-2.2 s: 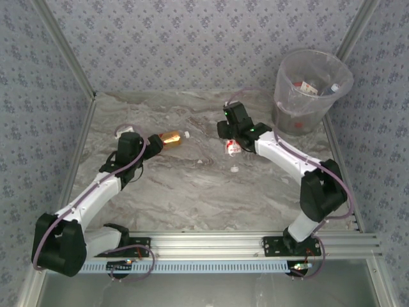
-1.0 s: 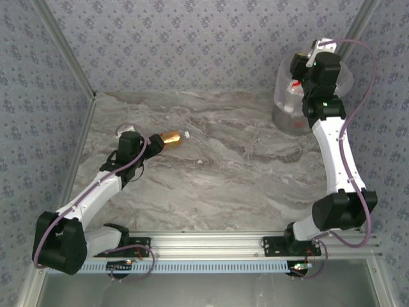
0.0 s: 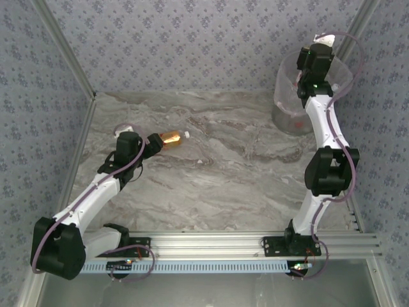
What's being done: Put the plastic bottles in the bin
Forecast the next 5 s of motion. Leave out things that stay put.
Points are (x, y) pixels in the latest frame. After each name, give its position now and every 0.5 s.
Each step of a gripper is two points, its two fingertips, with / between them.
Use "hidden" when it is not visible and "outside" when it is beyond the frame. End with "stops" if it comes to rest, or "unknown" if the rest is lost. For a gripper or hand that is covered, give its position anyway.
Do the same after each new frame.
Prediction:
clear bottle with red-white label: (302, 79) (304, 87) (305, 91) (305, 93) (305, 93) hidden hidden hidden hidden hidden (305, 93)
bottle with gold-red label: (168, 141) (168, 141) (168, 141) (168, 141) (168, 141) (172, 142) (177, 142) (180, 143) hidden hidden hidden
robot's left gripper: (138, 149)/(156, 138) (138, 150)/(157, 139) (137, 152)/(156, 141) (138, 151)/(157, 141) (139, 139)/(159, 131) (146, 138)/(163, 131) (154, 138)/(169, 130) (164, 150)/(179, 144) (171, 159)/(191, 158) (171, 156)/(188, 157) (174, 155)/(186, 157)
robot's right gripper: (310, 50)/(325, 54) (306, 67)/(326, 75) (309, 63)/(331, 73) (319, 79)/(338, 87) (306, 72)/(330, 79) (289, 82)/(314, 89) (268, 98)/(291, 103) (263, 101)/(286, 105) (260, 102)/(283, 106) (260, 103)/(283, 107) (259, 106)/(283, 110)

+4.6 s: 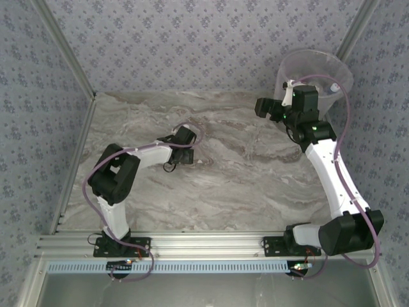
bottle with gold-red label: hidden hidden (196, 139) (200, 139) (204, 140) (208, 140) (208, 140) (208, 140) (211, 140) (226, 140) (252, 128)
robot's left gripper: (170, 156)/(187, 157) (175, 155)/(187, 156) (185, 154)/(197, 157) (196, 152)/(206, 158) (197, 149)/(208, 156) (198, 149)/(209, 156) (198, 148)/(209, 155) (195, 146)/(213, 157) (192, 139)/(210, 150) (163, 135)/(185, 137) (149, 137)/(171, 135)
robot's right gripper: (260, 103)/(283, 107) (259, 107)/(282, 111) (239, 122)/(260, 128) (225, 125)/(242, 131) (212, 123)/(224, 127) (210, 117)/(217, 119) (210, 114)/(214, 116) (209, 118)/(214, 119) (211, 120)/(216, 121) (223, 117)/(229, 118) (254, 108)/(261, 109)

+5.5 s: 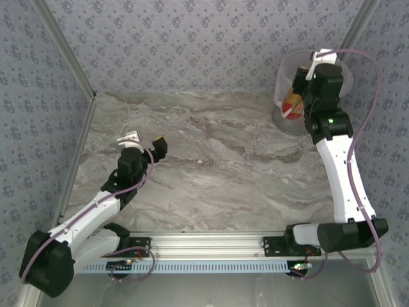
bottle with gold-red label: (295, 99) (302, 69) (306, 58) (307, 63) (307, 74) stops
robot's left gripper: (139, 143)/(160, 138) (138, 143)/(158, 137) (135, 145)/(156, 138) (136, 145)/(156, 139) (135, 148)/(155, 141) (126, 150)/(147, 142) (103, 154)/(125, 143) (95, 157)/(116, 146) (105, 155)/(126, 147) (111, 151)/(133, 147) (111, 151)/(133, 146)
robot's right gripper: (304, 69)/(313, 71) (321, 30)/(329, 33) (321, 30)/(328, 33) (319, 40)/(325, 44) (318, 49)/(337, 64) (321, 49)/(342, 65) (314, 72)/(336, 87) (292, 116)/(316, 125) (277, 147)/(299, 153) (278, 150)/(299, 154) (274, 148)/(297, 150)

